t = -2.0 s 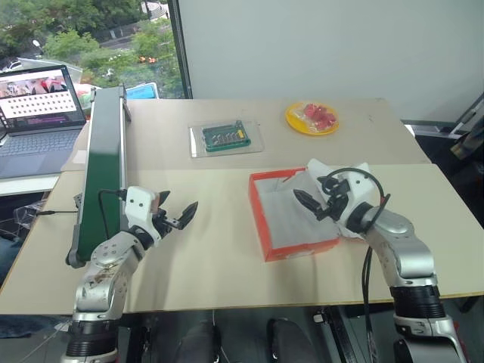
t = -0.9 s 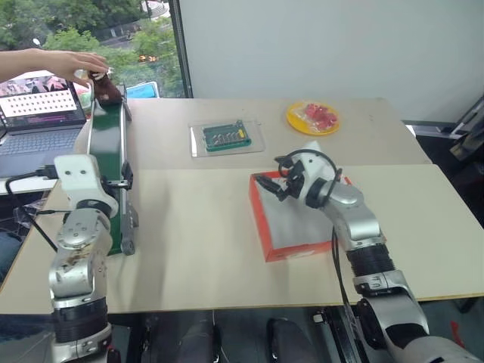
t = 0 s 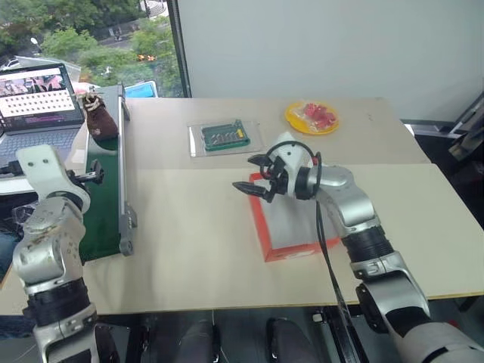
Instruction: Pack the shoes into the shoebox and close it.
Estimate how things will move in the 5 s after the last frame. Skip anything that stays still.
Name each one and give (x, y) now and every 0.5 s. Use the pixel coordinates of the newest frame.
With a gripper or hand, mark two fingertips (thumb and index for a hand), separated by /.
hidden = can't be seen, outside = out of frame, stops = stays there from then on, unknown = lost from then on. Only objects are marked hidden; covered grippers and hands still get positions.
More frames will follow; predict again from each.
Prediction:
brown shoe with white laces: (100, 118) (101, 138) (98, 160) (115, 143) (216, 68) (280, 71) (281, 70) (279, 71) (301, 59) (304, 165) (305, 198)
left gripper: (50, 163)/(96, 160) (67, 148)/(105, 147) (74, 155)/(110, 156) (101, 145)/(126, 146) (203, 71)/(216, 72) (268, 68)/(278, 72) (270, 67)/(281, 70) (268, 68)/(279, 72) (198, 37)/(221, 27) (203, 109)/(222, 116) (205, 120)/(224, 130)
right gripper: (232, 184)/(248, 160) (233, 181)/(249, 157) (237, 179)/(255, 155) (245, 162)/(260, 144) (265, 77)/(272, 89) (283, 53)/(286, 67) (288, 54)/(290, 66) (289, 60)/(292, 65) (313, 48)/(315, 54) (302, 155)/(308, 150) (304, 189)/(308, 185)

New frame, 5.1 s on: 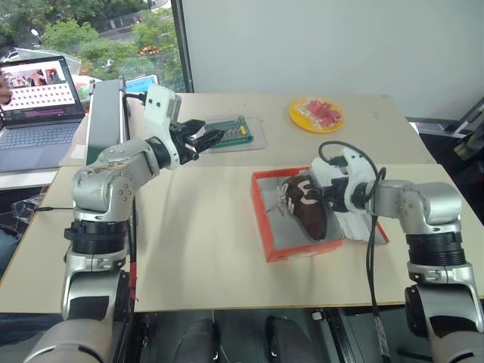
brown shoe with white laces: hidden hidden hidden hidden (115, 87) (116, 100) (114, 121) (113, 144) (114, 155) (173, 131) (253, 96)
left gripper: (205, 123)/(225, 132) (195, 127)/(214, 137) (158, 135)/(181, 141) (103, 158)/(138, 159) (77, 183)/(118, 181) (86, 176)/(126, 175) (100, 160)/(138, 157) (109, 159)/(143, 153) (113, 168)/(138, 161) (167, 151)/(189, 147) (236, 124)/(259, 126)
right gripper: (304, 196)/(309, 192) (294, 193)/(302, 187) (271, 150)/(295, 135) (231, 184)/(247, 163) (222, 195)/(237, 173) (222, 192)/(238, 171) (224, 189)/(241, 169) (225, 186)/(242, 166) (227, 185)/(245, 164) (246, 149)/(258, 147) (270, 102)/(276, 125)
human hand: (5, 103)/(11, 95) outside outside outside (122, 94)/(128, 86) outside outside outside outside outside outside

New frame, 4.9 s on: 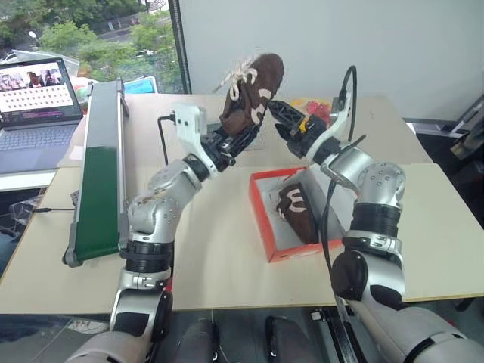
brown shoe with white laces: (299, 213) (299, 213) (299, 213) (299, 213) (299, 213) (299, 213) (299, 213) (300, 213) (302, 214) (305, 217) (306, 220)
brown shoe with white laces: (252, 95) (256, 97) (255, 108) (262, 113) (270, 118) (275, 119) (284, 116) (298, 158) (291, 209) (287, 225) (287, 227)
left gripper: (235, 124)/(259, 126) (238, 126)/(262, 128) (237, 133)/(259, 136) (246, 140)/(268, 142) (251, 143)/(273, 146) (254, 144)/(278, 149) (243, 137)/(273, 147) (217, 135)/(243, 147) (221, 142)/(247, 154) (221, 143)/(248, 155) (225, 146)/(251, 160)
right gripper: (268, 102)/(275, 125) (274, 101)/(279, 124) (286, 86)/(292, 110) (281, 88)/(287, 112) (279, 95)/(285, 116) (284, 97)/(288, 114) (291, 98)/(295, 111) (299, 141)/(303, 143) (288, 193)/(294, 190) (277, 207)/(283, 203) (274, 200)/(287, 193)

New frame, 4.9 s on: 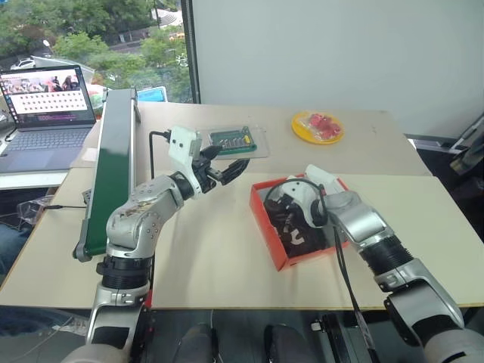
red shoebox with hinged lid: (312, 218) (314, 216) (312, 214) (310, 213) (313, 212) (315, 200) (303, 210) (297, 216) stops
left gripper: (223, 147)/(250, 160) (231, 144)/(257, 160) (248, 165)/(266, 189) (260, 172)/(268, 203) (247, 161)/(260, 190) (240, 155)/(254, 184) (229, 141)/(249, 166) (219, 142)/(241, 163) (209, 167)/(232, 185) (200, 192)/(223, 207) (200, 207)/(222, 222)
right gripper: (273, 211)/(287, 203) (278, 156)/(287, 152) (328, 214)/(335, 213) (366, 257)/(371, 258) (373, 237)/(378, 237) (385, 202)/(391, 198) (326, 210)/(332, 206) (306, 221)/(315, 219) (337, 223)/(355, 223) (368, 225)/(395, 227) (375, 230)/(405, 233)

